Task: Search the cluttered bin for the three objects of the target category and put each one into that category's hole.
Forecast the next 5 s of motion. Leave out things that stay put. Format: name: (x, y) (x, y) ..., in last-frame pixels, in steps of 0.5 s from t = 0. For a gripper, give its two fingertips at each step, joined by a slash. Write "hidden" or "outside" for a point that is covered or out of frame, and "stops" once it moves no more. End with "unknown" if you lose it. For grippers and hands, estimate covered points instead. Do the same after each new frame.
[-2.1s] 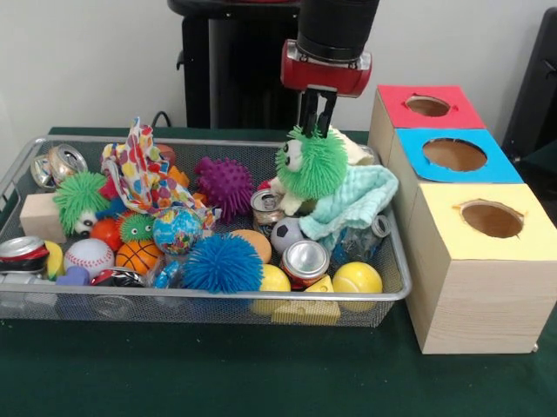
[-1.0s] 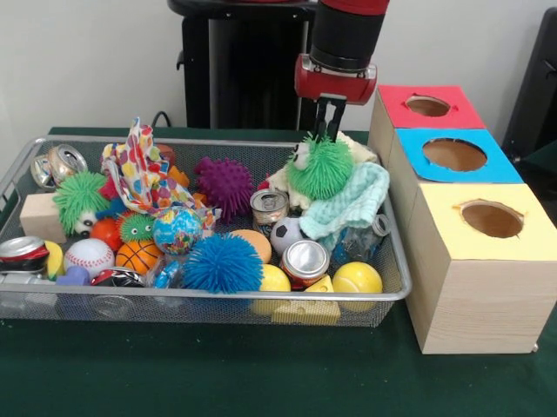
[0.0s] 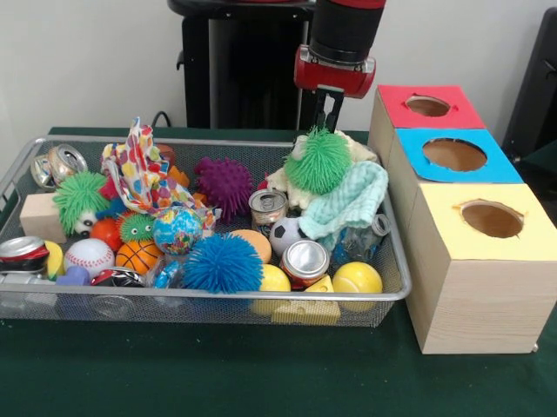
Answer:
green spiky toy with eyes: (318, 161) (317, 143) (299, 182) (299, 195) (299, 200) stops
crushed silver can: (268, 211) (268, 211) (259, 211) (252, 212) stops
gripper: (318, 134)/(318, 134) (317, 116)/(317, 116) (329, 111)/(307, 107) (333, 109)/(304, 103) (314, 102)/(285, 95) (273, 119)/(241, 109) (251, 146)/(219, 137) (246, 168)/(215, 160) (239, 191)/(209, 184) (218, 203)/(188, 197) (208, 194)/(179, 189)

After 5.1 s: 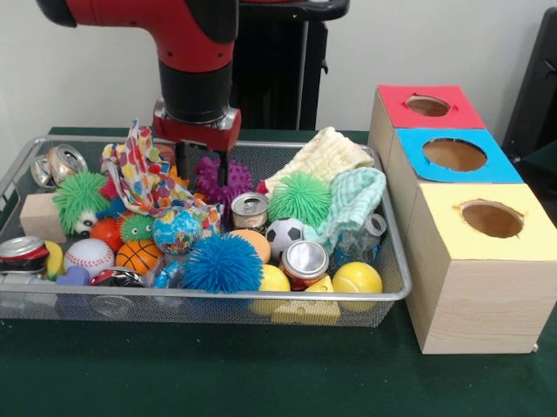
gripper: (208, 194)/(179, 189) (228, 163)/(199, 159) (238, 158)/(209, 154) (244, 160)/(214, 157) (238, 167)/(208, 163) (225, 178)/(192, 173) (204, 189)/(170, 185) (192, 194)/(157, 190) (177, 201)/(142, 197) (147, 208)/(111, 203) (141, 211)/(105, 207)

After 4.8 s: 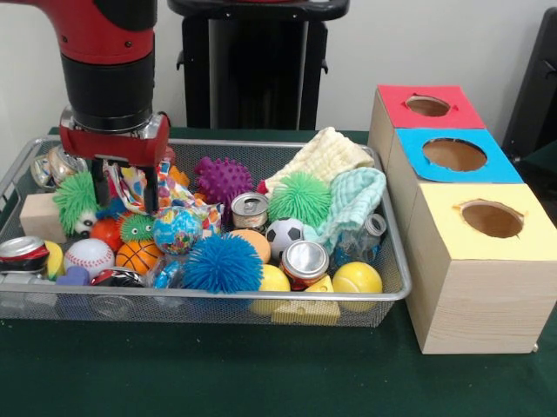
globe ball: (178, 230) (178, 232) (181, 233) (187, 238) (192, 238) (197, 234) (201, 229) (206, 221) (212, 209) (216, 207) (236, 221)
blue spiky ball: (223, 268) (223, 268) (223, 268) (225, 268) (232, 263) (241, 257) (246, 252) (246, 250) (222, 260) (212, 262) (205, 264)
crumpled polka-dot wrapper: (187, 208) (187, 208) (189, 208) (190, 207) (189, 205) (188, 203) (187, 199) (183, 195) (180, 195) (178, 196) (182, 200)
gripper: (139, 210)/(104, 206) (155, 221)/(121, 218) (151, 227)/(117, 224) (158, 244)/(124, 242) (183, 252)/(149, 251) (211, 249)/(177, 249) (216, 238)/(182, 237) (220, 224)/(187, 223) (226, 202)/(194, 200) (229, 186)/(198, 183) (222, 194)/(193, 192)

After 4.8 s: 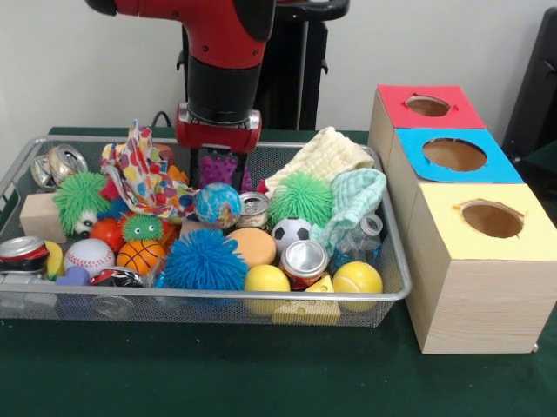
globe ball: (218, 205) (254, 236) (251, 234) (236, 225) (225, 218) (219, 217) (215, 217) (214, 221) stops
crumpled polka-dot wrapper: (178, 197) (184, 203) (175, 208) (169, 215) (164, 220) (165, 215) (191, 186) (250, 139) (275, 119) (253, 149) (234, 187)
crumpled polka-dot wrapper: (138, 172) (139, 169) (131, 172) (118, 175) (110, 178) (108, 178) (84, 198) (61, 219) stops
multicolored spiky caterpillar toy: (130, 208) (129, 208) (125, 209) (119, 212) (116, 213) (118, 212) (124, 209) stops
gripper: (226, 190)/(196, 188) (220, 196)/(191, 195) (204, 212)/(175, 210) (193, 227)/(164, 225) (179, 231)/(167, 230) (171, 231)/(171, 231) (196, 191)/(196, 191) (269, 135)/(269, 135) (288, 120)/(288, 120) (262, 136)/(262, 136) (266, 146)/(237, 141)

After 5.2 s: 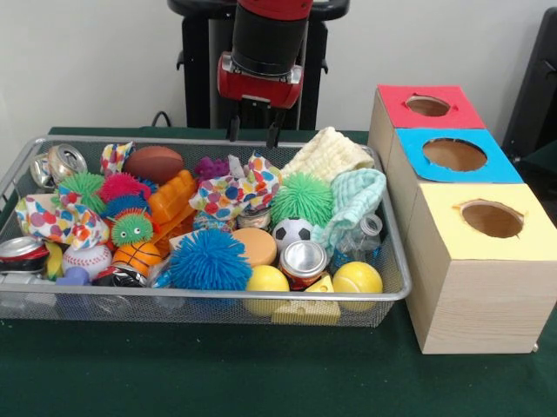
crumpled polka-dot wrapper: (237, 189) (233, 193) (230, 197) stops
gripper: (263, 144)/(234, 140) (247, 150)/(218, 144) (171, 188)/(139, 180) (131, 215)/(99, 207) (144, 227)/(111, 220) (156, 246)/(125, 240) (150, 247)/(119, 241) (150, 248)/(120, 242) (147, 231)/(115, 225) (118, 194)/(82, 189) (77, 202)/(38, 195)

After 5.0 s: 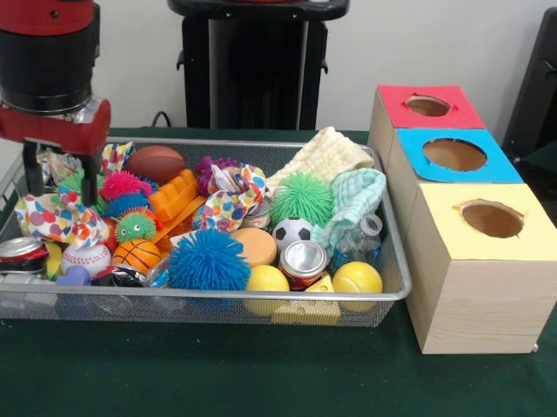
gripper: (70, 205)/(31, 198) (41, 231)/(0, 225) (47, 240)/(9, 235) (56, 233)/(19, 229) (86, 239)/(50, 236) (121, 252)/(86, 251) (121, 253)/(88, 252) (73, 260)/(40, 257) (45, 267)/(10, 264) (47, 265)/(12, 262) (50, 233)/(16, 229)

